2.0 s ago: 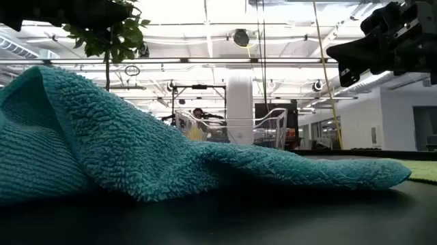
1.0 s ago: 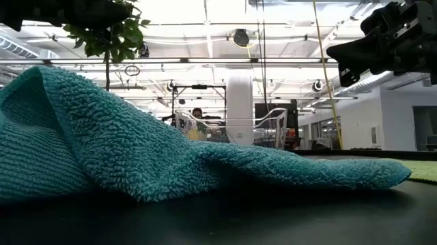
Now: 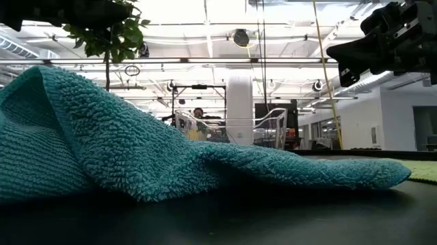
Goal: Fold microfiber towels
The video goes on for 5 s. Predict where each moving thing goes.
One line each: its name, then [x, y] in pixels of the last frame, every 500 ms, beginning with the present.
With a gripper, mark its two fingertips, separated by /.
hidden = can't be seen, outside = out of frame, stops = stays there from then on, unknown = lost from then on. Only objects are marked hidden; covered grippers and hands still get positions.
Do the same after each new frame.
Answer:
left gripper: [131, 11]/[127, 15] [131, 11]/[127, 15] [131, 11]/[127, 15] [131, 11]/[127, 15] [131, 11]/[127, 15] [131, 11]/[127, 15] [131, 11]/[127, 15] [131, 7]/[127, 12] [133, 8]/[129, 13] [145, 23]/[139, 27] [143, 31]/[130, 47]
right gripper: [327, 51]/[343, 86] [327, 51]/[343, 86] [327, 51]/[343, 86] [327, 51]/[343, 86] [327, 51]/[343, 86] [327, 51]/[343, 86] [326, 48]/[343, 85] [328, 37]/[342, 77] [327, 39]/[341, 76] [326, 54]/[341, 89] [319, 63]/[332, 95]

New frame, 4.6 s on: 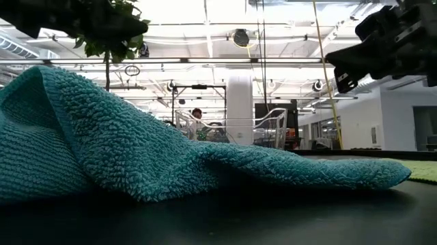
teal microfiber towel: [137, 150] [137, 150] [137, 150] [137, 150] [137, 150] [137, 151] [138, 151] [141, 150] [156, 142] [171, 134] [188, 126]
left gripper: [147, 27]/[142, 31] [141, 33]/[127, 51] [129, 47]/[114, 71] [90, 85]/[102, 83] [45, 86]/[70, 78] [50, 93]/[78, 85] [54, 100]/[86, 93] [65, 102]/[97, 96] [98, 87]/[124, 81] [132, 72]/[150, 66] [163, 55]/[173, 50]
right gripper: [326, 57]/[341, 92] [317, 65]/[330, 95] [310, 72]/[321, 99] [307, 75]/[319, 103] [307, 75]/[319, 103] [308, 76]/[320, 104] [308, 76]/[320, 105] [309, 75]/[321, 104] [313, 65]/[324, 95] [318, 55]/[326, 87] [322, 45]/[330, 79]

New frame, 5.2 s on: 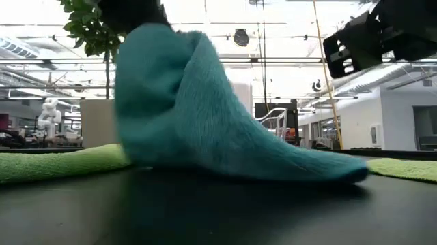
teal microfiber towel: [198, 121] [203, 112] [216, 103] [215, 95] [218, 84] [226, 73] [229, 71] [231, 63] [234, 50] [239, 42] [243, 34]
left gripper: [171, 44]/[178, 41] [188, 29]/[194, 27] [198, 10]/[203, 7] [204, 4]/[208, 3] [210, 0]/[214, 0] [216, 0]/[220, 0] [216, 0]/[220, 0] [215, 0]/[219, 0] [218, 0]/[222, 0] stops
right gripper: [324, 42]/[332, 78] [355, 71]/[294, 91] [290, 113]/[280, 105] [267, 95]/[273, 87] [246, 73]/[258, 73] [229, 51]/[233, 66] [221, 57]/[226, 68] [233, 49]/[235, 54] [243, 30]/[245, 35] [245, 35]/[247, 40] [247, 39]/[249, 44]

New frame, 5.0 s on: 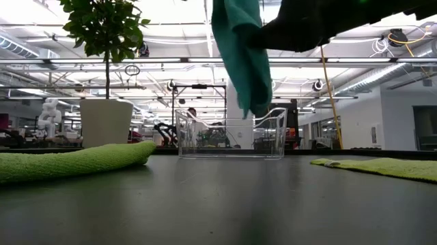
teal microfiber towel: [243, 34] [259, 52] [254, 69] [242, 84] [250, 105] [273, 130] [294, 151] [294, 156] [294, 161] stops
left gripper: [220, 0]/[224, 0] [218, 0]/[222, 0] [210, 4]/[213, 3] [203, 12]/[207, 10] [210, 42]/[215, 37] [223, 53]/[225, 37] [229, 52]/[228, 25] [210, 94]/[212, 77] [191, 136]/[196, 128] [186, 153]/[192, 147] [188, 161]/[195, 156]
right gripper: [247, 39]/[249, 44] [279, 11]/[281, 16] [292, 22]/[294, 26] [290, 55]/[292, 58] [302, 76]/[304, 79] [314, 85]/[313, 85] [317, 88]/[312, 85] [315, 88]/[311, 84] [313, 87]/[309, 83] [320, 113]/[306, 109] [316, 140]/[303, 132]

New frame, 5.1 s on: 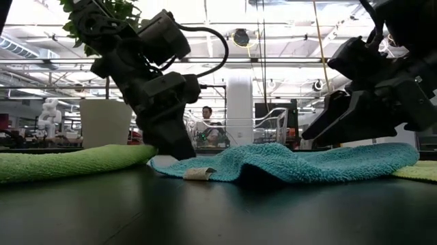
teal microfiber towel: [296, 163] [296, 163] [278, 163] [253, 163] [247, 163] [242, 163] [242, 163] [242, 163] [244, 163] [228, 151] [208, 136]
left gripper: [188, 163]/[196, 158] [191, 163]/[197, 160] [168, 160]/[173, 157] [158, 151]/[163, 148] [160, 127]/[165, 125] [153, 112]/[159, 110] [112, 136]/[130, 137] [79, 150]/[108, 151] [99, 172]/[124, 168] [105, 133]/[122, 128] [109, 78]/[116, 74]
right gripper: [315, 144]/[302, 136] [315, 144]/[302, 136] [316, 146]/[304, 138] [323, 151]/[309, 146] [325, 156]/[313, 152] [326, 160]/[315, 158] [326, 160]/[315, 158] [326, 160]/[315, 158] [325, 160]/[314, 158] [325, 159]/[315, 157] [326, 159]/[317, 155]

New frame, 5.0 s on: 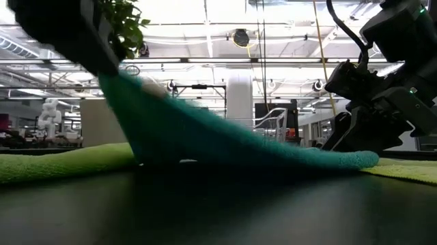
teal microfiber towel: [208, 136] [218, 129] [227, 122] [224, 113] [220, 113] [215, 112] [210, 110] [214, 106] [236, 63] [232, 24] [243, 92]
left gripper: [109, 78]/[116, 74] [137, 58]/[143, 54] [164, 38]/[169, 35] [181, 17]/[186, 14] [185, 12]/[190, 10] [188, 8]/[193, 6] [190, 6]/[195, 4] [187, 0]/[192, 0] [140, 0]/[145, 0] outside [145, 0]/[150, 0]
right gripper: [326, 159]/[317, 155] [316, 129]/[310, 125] [307, 99]/[303, 94] [312, 111]/[303, 102] [329, 142]/[312, 128] [338, 165]/[315, 148] [310, 158]/[301, 146] [302, 120]/[302, 110] [347, 0]/[345, 0] outside [362, 24]/[364, 16]

